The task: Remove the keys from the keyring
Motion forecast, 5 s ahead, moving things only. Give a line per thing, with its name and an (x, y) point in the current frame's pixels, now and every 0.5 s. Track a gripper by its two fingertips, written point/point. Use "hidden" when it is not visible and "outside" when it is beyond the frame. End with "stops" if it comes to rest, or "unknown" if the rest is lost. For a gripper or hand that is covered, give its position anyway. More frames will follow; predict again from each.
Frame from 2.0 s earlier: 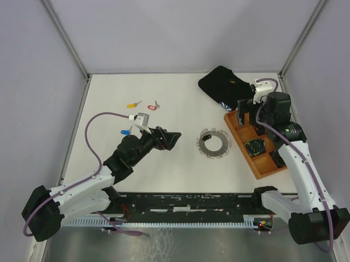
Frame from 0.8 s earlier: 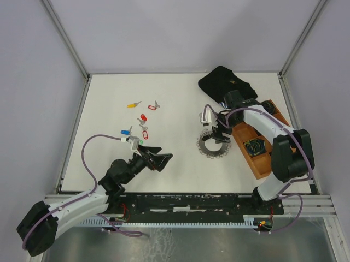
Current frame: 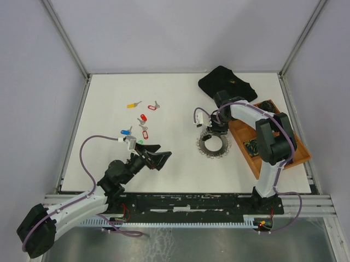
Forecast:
metal keyring disc with small wire rings: (213, 143) (213, 143) (208, 136) (204, 139) (200, 146) (200, 153) (199, 157) (191, 144) (159, 109) (161, 100) (163, 94)
key with black tag: (207, 137) (207, 137) (193, 138) (196, 133) hidden hidden hidden (176, 159) (159, 135) (163, 127) (169, 121)
robot's left gripper: (160, 145)/(170, 151) (160, 145)/(170, 151) (164, 148)/(174, 155) (172, 140)/(183, 151) (182, 126)/(190, 142) (193, 139)/(194, 152) (197, 152)/(197, 152) (184, 141)/(184, 141) (150, 112)/(150, 112) (149, 103)/(149, 103) (154, 96)/(154, 96)
robot's right gripper: (218, 135)/(217, 129) (217, 132)/(217, 132) (212, 123)/(212, 123) (208, 127)/(208, 127) (202, 139)/(202, 139) (199, 148)/(199, 148) (199, 149)/(199, 149) (205, 153)/(198, 134) (200, 151)/(196, 133) (183, 139)/(184, 125) (176, 132)/(179, 118)

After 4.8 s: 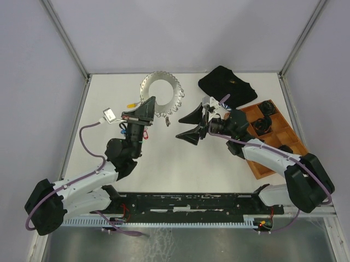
metal keyring disc with small wire rings: (161, 93) (166, 96) (170, 97) (171, 98) (164, 100) (157, 100) (157, 100) (161, 99) (165, 98) (166, 99) (156, 99)
key with black tag: (167, 121) (172, 120) (178, 120) (181, 115) (176, 118) (166, 118) (167, 119) (171, 120) (175, 118) (173, 119) (166, 116)
robot's left gripper: (154, 97)/(154, 97) (159, 98)/(159, 98) (164, 99)/(164, 99) (165, 101)/(165, 101) (158, 103)/(158, 103) (151, 106)/(151, 106) (149, 102)/(149, 102) (156, 102)/(156, 102) (158, 101)/(158, 101) (159, 101)/(159, 101) (152, 103)/(152, 103)
robot's right gripper: (176, 135)/(179, 120) (174, 133)/(178, 118) (172, 126)/(180, 114) (179, 114)/(179, 114) (175, 118)/(175, 118) (169, 131)/(170, 129) (167, 141)/(173, 128) (167, 130)/(178, 114) (165, 126)/(174, 115) (169, 118)/(170, 117) (164, 118)/(164, 118)

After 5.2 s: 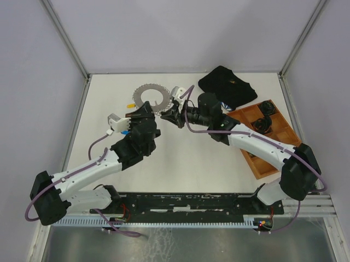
metal keyring disc with small wire rings: (152, 99) (172, 133) (182, 144) (191, 160) (192, 156) (191, 161) (190, 161) (185, 156) (183, 154) (186, 155) (181, 147)
robot's left gripper: (146, 103)/(146, 103) (146, 115)/(147, 108) (145, 136)/(151, 133) (163, 142)/(170, 150) (180, 146)/(182, 149) (186, 149)/(188, 152) (182, 145)/(183, 148) (179, 146)/(182, 148) (182, 146)/(186, 148) (183, 147)/(183, 147) (180, 144)/(180, 144)
robot's right gripper: (162, 115)/(162, 115) (173, 128)/(173, 128) (189, 139)/(189, 139) (195, 144)/(195, 144) (197, 147)/(197, 147) (196, 147)/(196, 147) (194, 147)/(194, 147) (190, 146)/(190, 146) (189, 146)/(189, 146) (188, 146)/(188, 146) (188, 143)/(188, 143)

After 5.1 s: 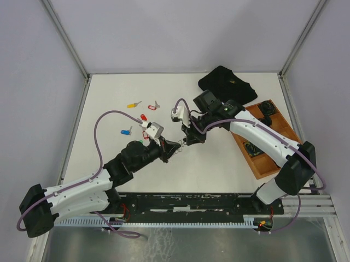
metal keyring disc with small wire rings: (180, 146) (180, 145) (180, 146) (179, 146) (179, 147) (180, 148) (190, 158) (199, 169) (199, 174) (201, 176) (204, 178)
robot's left gripper: (180, 144)/(180, 144) (176, 145)/(176, 145) (175, 145)/(175, 145) (174, 146)/(174, 146) (173, 146)/(173, 146) (175, 148)/(175, 148) (165, 146)/(171, 152) (167, 153)/(172, 161) (179, 157)/(183, 168) (191, 154)/(194, 167) (199, 159)/(200, 169)
robot's right gripper: (188, 142)/(188, 142) (187, 145)/(187, 145) (187, 148)/(187, 148) (186, 147)/(186, 147) (186, 148)/(186, 148) (186, 149)/(186, 149) (191, 149)/(191, 149) (197, 155)/(197, 155) (202, 164)/(202, 164) (203, 167)/(203, 167) (204, 168)/(204, 168)

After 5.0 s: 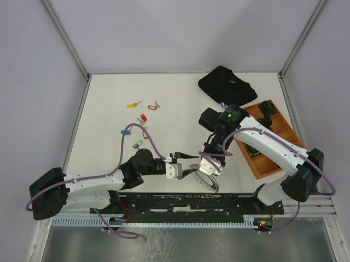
metal keyring disc with small wire rings: (204, 178) (202, 179) (202, 179) (203, 180) (208, 182) (200, 179) (195, 179) (189, 181) (187, 181) (185, 180) (187, 172)
robot's left gripper: (199, 158)/(200, 169) (201, 166)/(201, 173) (202, 166)/(201, 174) (202, 169)/(202, 173) (201, 173)/(201, 173) (198, 172)/(198, 172) (197, 167)/(197, 167) (192, 163)/(192, 163) (189, 160)/(189, 160) (185, 155)/(185, 155) (183, 153)/(183, 153)
robot's right gripper: (204, 168)/(204, 168) (204, 169)/(204, 169) (204, 170)/(204, 170) (204, 170)/(204, 170) (205, 170)/(205, 170) (205, 168)/(205, 168) (204, 167)/(204, 167) (199, 165)/(199, 165) (196, 162)/(196, 162) (196, 156)/(196, 156) (198, 153)/(198, 153)

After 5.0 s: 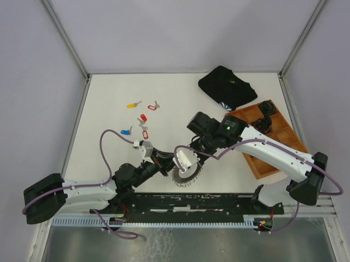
metal keyring disc with small wire rings: (187, 171) (191, 174) (195, 170) (194, 170) (192, 171) (194, 167) (190, 170) stops
robot's left gripper: (183, 153)/(183, 153) (182, 153)/(182, 153) (176, 148)/(181, 154) (177, 156)/(182, 165) (183, 156)/(187, 165) (188, 158)/(191, 162) (188, 157)/(190, 161) (187, 156)/(189, 159) (188, 158)/(188, 158) stops
robot's right gripper: (198, 153)/(198, 153) (199, 155)/(199, 155) (198, 157)/(198, 157) (195, 159)/(195, 159) stops

